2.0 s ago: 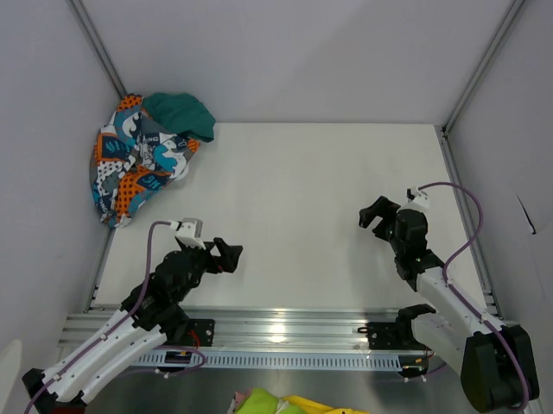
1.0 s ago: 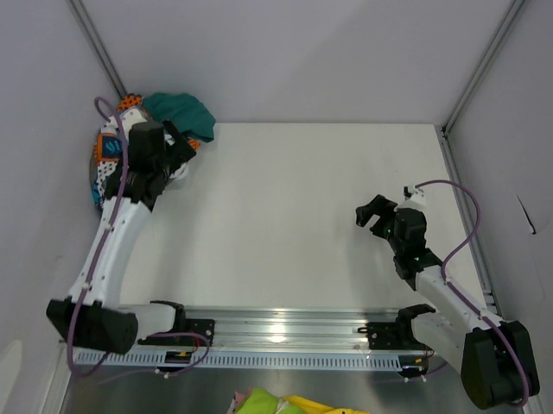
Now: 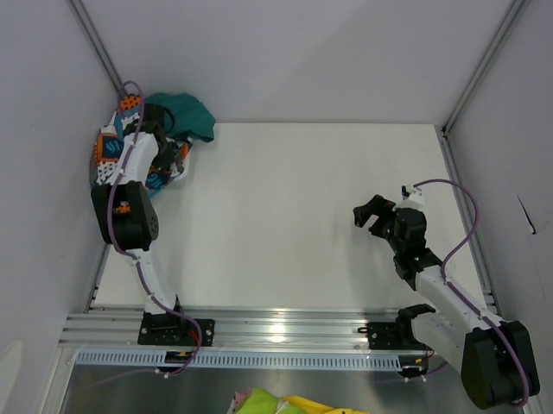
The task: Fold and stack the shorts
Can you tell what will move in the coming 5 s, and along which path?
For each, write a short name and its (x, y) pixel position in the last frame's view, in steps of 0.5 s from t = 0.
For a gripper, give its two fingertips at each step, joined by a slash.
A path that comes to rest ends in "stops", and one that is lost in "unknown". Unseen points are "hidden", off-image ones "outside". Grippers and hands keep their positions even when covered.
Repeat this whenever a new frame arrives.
patterned blue and orange shorts: (135, 160) (166, 157) (250, 244) (239, 261) (239, 268) (239, 265) (241, 263) (329, 213) (322, 220) (311, 235) (306, 242)
robot's left gripper: (168, 167)/(168, 167) (162, 134)/(162, 134) (185, 166)/(185, 166) (222, 174)/(247, 164) (201, 191)/(228, 183) (194, 207)/(222, 200) (191, 211)/(220, 206) (206, 217)/(232, 215) (200, 219)/(228, 218) (216, 242)/(242, 240) (231, 250)/(255, 247)
robot's right gripper: (355, 209)/(379, 217) (355, 209)/(378, 217) (355, 209)/(378, 217) (338, 210)/(360, 212) (281, 228)/(298, 220) (272, 244)/(286, 238) (288, 246)/(288, 246) (318, 185)/(318, 185) (241, 243)/(261, 235) (318, 195)/(345, 202) (335, 181)/(358, 193)

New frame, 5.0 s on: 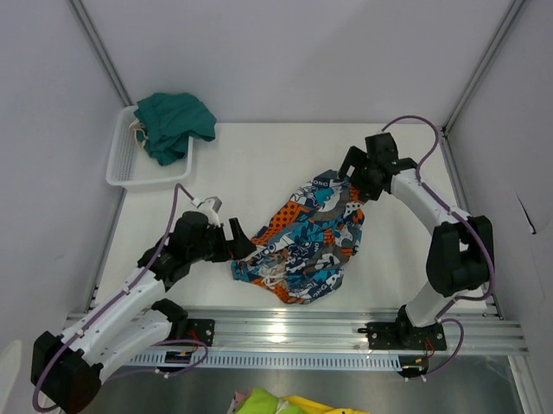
patterned blue and orange shorts: (306, 242) (306, 242) (306, 242) (306, 242) (308, 240) (319, 233) (326, 229) (330, 226) stops
robot's left gripper: (231, 250)/(255, 247) (235, 249)/(259, 247) (235, 249)/(259, 248) (235, 249)/(260, 248) (235, 250)/(260, 249) (236, 252)/(261, 252) (247, 257)/(270, 263) (255, 238)/(274, 241) (252, 239)/(266, 240) (262, 238)/(262, 238) (264, 231)/(264, 231)
robot's right gripper: (335, 181)/(358, 193) (345, 195)/(352, 199) (341, 193)/(354, 202) (341, 184)/(353, 192) (342, 190)/(350, 196) (350, 190)/(350, 190) (378, 182)/(378, 182) (376, 179)/(376, 179) (376, 178)/(376, 178) (376, 177)/(376, 177) (379, 173)/(379, 173)

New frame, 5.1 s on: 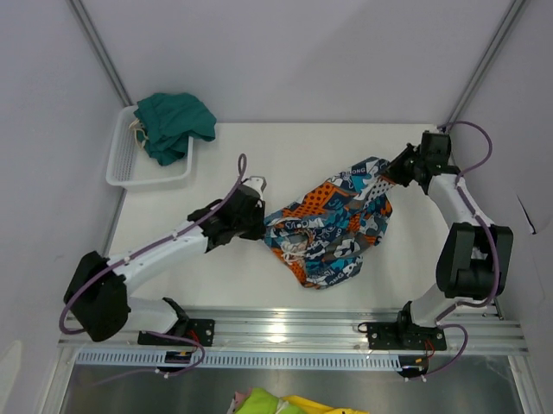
patterned blue and orange shorts: (334, 225) (325, 215) (324, 236) (332, 256) (324, 207) (325, 218) (323, 230) (307, 265) (314, 239) stops
robot's left gripper: (264, 230)/(264, 230) (239, 196)/(239, 196) (181, 226)/(181, 226) (165, 204)/(165, 204) (245, 159)/(245, 159) (174, 191)/(174, 191) (217, 123)/(217, 123) (243, 185)/(243, 185) (244, 157)/(261, 148) (224, 185)/(247, 174) (223, 211)/(245, 202)
robot's right gripper: (380, 171)/(380, 171) (433, 128)/(433, 128) (483, 180)/(483, 180) (493, 168)/(493, 168) (441, 116)/(441, 116) (490, 151)/(490, 151) (481, 96)/(481, 96) (384, 176)/(384, 176) (372, 125)/(384, 143) (348, 169)/(364, 180) (324, 241)/(341, 244)

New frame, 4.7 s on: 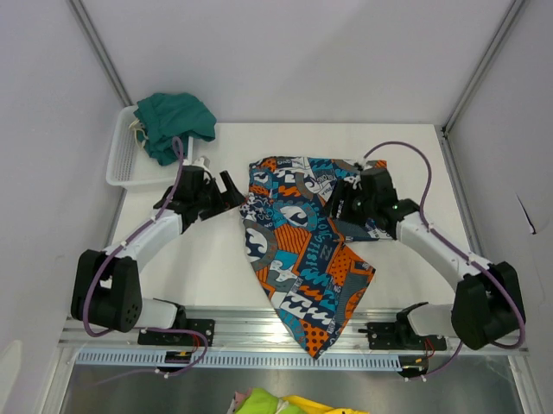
patterned blue and orange shorts: (314, 240) (314, 240) (322, 225) (327, 215) (327, 215) (327, 215) (330, 216) (335, 216) (343, 216) (350, 212) (356, 206)
robot's left gripper: (222, 209)/(245, 200) (227, 209)/(249, 202) (231, 211)/(251, 204) (233, 212)/(252, 206) (247, 199)/(264, 194) (255, 198)/(270, 193) (263, 198)/(277, 195) (264, 206)/(280, 202) (273, 220)/(288, 216) (293, 236)/(305, 236) (311, 223)/(315, 222)
robot's right gripper: (321, 212)/(339, 217) (330, 247)/(346, 252) (344, 213)/(344, 213) (332, 210)/(349, 216) (314, 213)/(330, 216) (280, 176)/(288, 181) (269, 173)/(274, 179) (272, 178)/(274, 181) (276, 189)/(277, 190) stops

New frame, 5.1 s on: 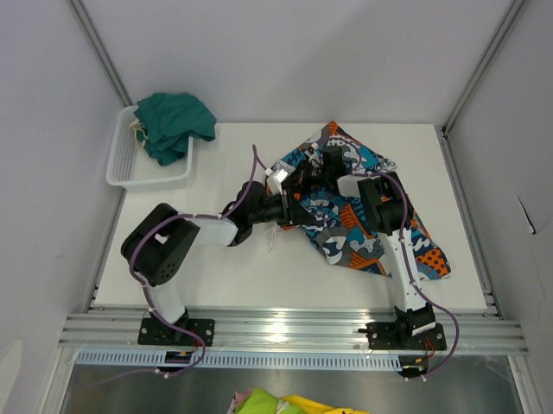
patterned blue and orange shorts: (357, 205) (356, 205) (356, 206) (352, 209) (353, 210) (353, 212) (352, 214) (351, 216) (350, 216) (350, 216) (337, 213)
robot's left gripper: (314, 220)/(316, 219) (321, 218)/(321, 218) (316, 240)/(321, 238) (314, 267)/(321, 263) (329, 265)/(337, 267) (339, 289)/(349, 295) (313, 291)/(336, 301) (261, 251)/(286, 250) (254, 235)/(275, 229) (263, 221)/(271, 218) (243, 200)/(243, 200)

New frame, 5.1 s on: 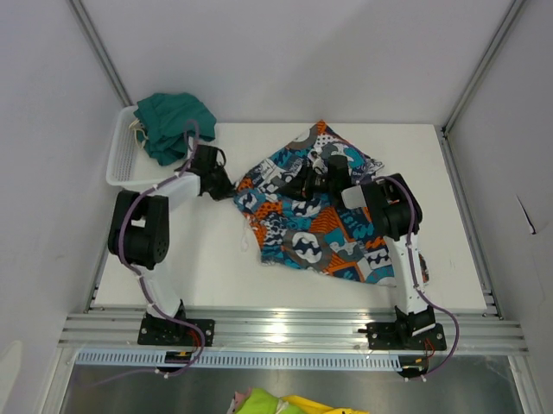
patterned blue and orange shorts: (333, 212) (304, 205) (303, 205) (303, 205) (303, 205) (303, 205) (303, 203) (306, 198) stops
robot's left gripper: (236, 195)/(236, 195) (214, 167)/(232, 157) (217, 204)/(237, 194) (214, 239)/(233, 228) (217, 240)/(236, 229) (220, 241)/(237, 231) (228, 231)/(235, 226) (232, 225)/(232, 225) (220, 231)/(238, 221) (216, 238)/(237, 227) (215, 243)/(236, 233)
robot's right gripper: (279, 191)/(281, 194) (295, 172)/(300, 177) (331, 176)/(345, 183) (364, 209)/(374, 215) (367, 212)/(375, 216) (366, 208)/(366, 208) (365, 207)/(365, 207) (378, 186)/(378, 186) (372, 185)/(386, 197) (371, 236)/(383, 246) (371, 268)/(380, 280)

